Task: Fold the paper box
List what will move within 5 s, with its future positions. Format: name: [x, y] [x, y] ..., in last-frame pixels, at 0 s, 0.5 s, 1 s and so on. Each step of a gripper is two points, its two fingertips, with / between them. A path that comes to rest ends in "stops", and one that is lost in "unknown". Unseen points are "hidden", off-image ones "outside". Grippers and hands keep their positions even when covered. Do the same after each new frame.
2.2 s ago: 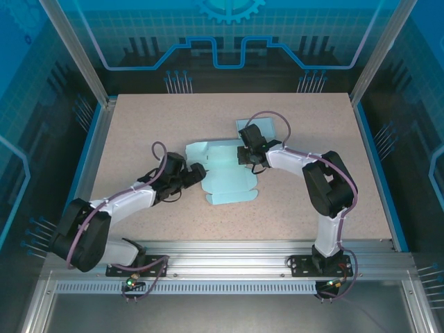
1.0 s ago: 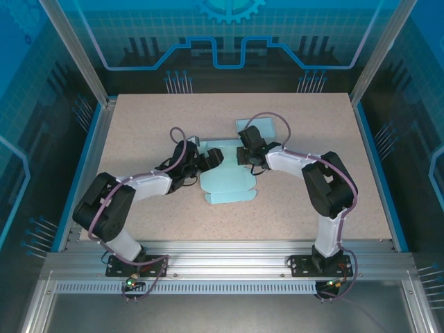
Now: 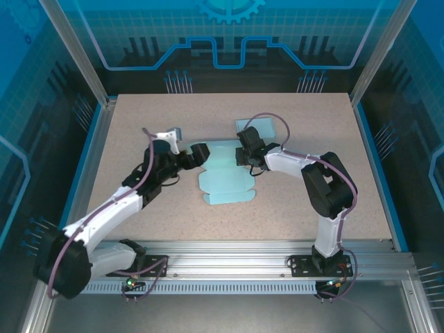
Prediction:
robot's left gripper: [188, 151]/[207, 147] [157, 154]/[169, 146] [170, 154]/[180, 147] [187, 149]/[196, 144] [193, 161]/[202, 157] [196, 165]/[206, 161] [198, 160]/[209, 158] [200, 160]/[211, 161] [201, 160]/[210, 162] [204, 151]/[209, 152] [203, 154]/[206, 154]

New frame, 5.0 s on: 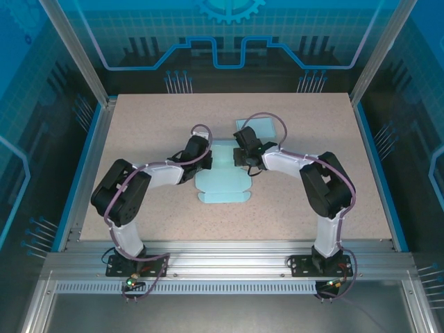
light blue foldable paper box: [223, 171] [224, 172] [226, 170] [228, 167] [229, 165] [228, 166] [225, 171] [220, 173] [214, 171] stops
robot's left gripper: [203, 153]/[206, 154] [203, 159]/[204, 159] [204, 158]/[205, 158] [203, 159]/[205, 158] [203, 159]/[207, 159] [200, 158]/[208, 157] [199, 163]/[201, 163] [194, 166]/[196, 166] [193, 167]/[195, 167] [186, 169]/[190, 169] [177, 167]/[193, 170]
robot's right gripper: [241, 156]/[242, 156] [240, 159]/[245, 158] [241, 155]/[244, 154] [240, 153]/[242, 152] [240, 150]/[242, 149] [239, 154]/[240, 153] [238, 161]/[240, 160] [233, 171]/[235, 171] [232, 173]/[233, 173] [226, 175]/[228, 175] [230, 175]/[232, 174]

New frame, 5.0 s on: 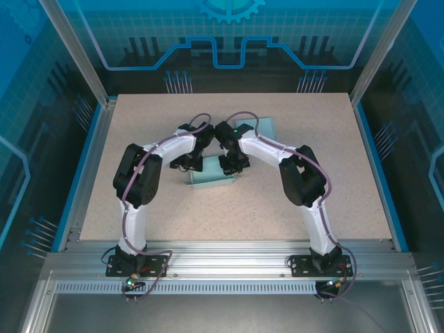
light blue foldable paper box: [212, 171] [214, 178] [211, 183] [207, 183] [206, 184] [206, 184] [206, 184] [210, 182] [227, 168] [230, 165] [230, 165]
robot's left gripper: [177, 167]/[193, 170] [176, 158]/[200, 155] [151, 161]/[175, 152] [139, 157]/[163, 146] [131, 156]/[155, 144] [130, 160]/[154, 148] [149, 188]/[165, 180] [173, 211]/[186, 207] [205, 202]/[219, 202] [204, 166]/[224, 167] [193, 148]/[208, 152]
robot's right gripper: [230, 175]/[232, 174] [228, 179]/[230, 178] [228, 178]/[229, 177] [223, 176]/[223, 174] [209, 174]/[212, 165] [200, 172]/[203, 159] [206, 140]/[219, 126] [248, 149]/[270, 141] [259, 147]/[283, 142] [260, 157]/[280, 152] [255, 160]/[273, 155]

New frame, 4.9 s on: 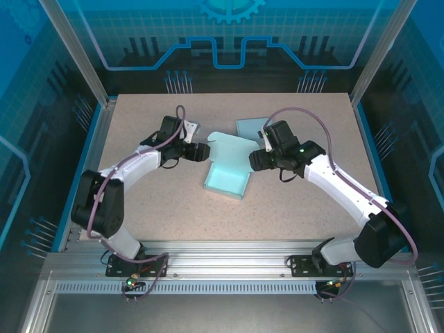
light blue foldable paper box: [230, 165] [230, 165] [230, 165] [231, 166] [232, 162] [231, 154] [231, 147] [230, 149] [230, 155] [227, 158] [225, 158]
robot's left gripper: [192, 148]/[207, 152] [202, 142]/[214, 150] [206, 141]/[214, 148] [210, 146]/[213, 149] [214, 147]/[214, 147] [212, 143]/[212, 143] [211, 140]/[212, 140] [212, 144]/[212, 144] [212, 151]/[213, 151] [212, 156]/[213, 156] [210, 167]/[210, 167]
robot's right gripper: [255, 160]/[273, 155] [255, 162]/[271, 157] [255, 163]/[269, 159] [252, 159]/[261, 157] [255, 155]/[256, 154] [253, 142]/[253, 142] [248, 134]/[249, 133] [247, 140]/[248, 140] [248, 146]/[248, 146] [247, 154]/[248, 154] [244, 165]/[244, 165]

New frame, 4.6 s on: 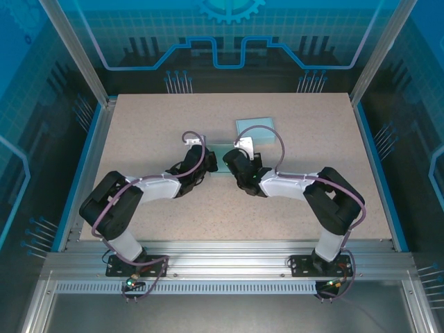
robot's left gripper: [212, 156]/[212, 156] [210, 167]/[210, 167] [201, 172]/[219, 171] [183, 167]/[207, 165] [204, 141]/[215, 141] [221, 159]/[226, 158] [223, 158]/[228, 157] [213, 142]/[226, 141] [199, 152]/[207, 150] [194, 162]/[199, 160] [199, 157]/[204, 155]
robot's right gripper: [247, 154]/[248, 154] [244, 166]/[244, 166] [242, 170]/[242, 170] [241, 170]/[242, 170] [242, 170]/[242, 170] [239, 175]/[247, 172] [233, 166]/[253, 159] [241, 155]/[260, 154] [238, 157]/[255, 159] [235, 159]/[250, 162] [235, 162]/[249, 164]

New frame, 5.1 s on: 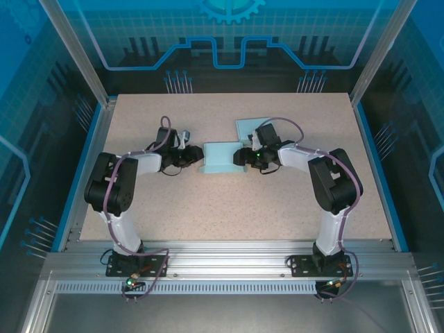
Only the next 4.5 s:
light blue foldable paper box: [223, 157] [224, 157] [224, 157] [223, 157] [223, 157] [221, 158] [220, 158] [220, 158] [217, 156] [214, 153]
robot's right gripper: [235, 161]/[249, 164] [235, 161]/[248, 164] [235, 161]/[248, 164] [235, 161]/[246, 164] [235, 161]/[246, 163] [234, 161]/[244, 163] [235, 159]/[248, 162] [234, 156]/[246, 161] [233, 152]/[244, 159] [228, 149]/[235, 155]

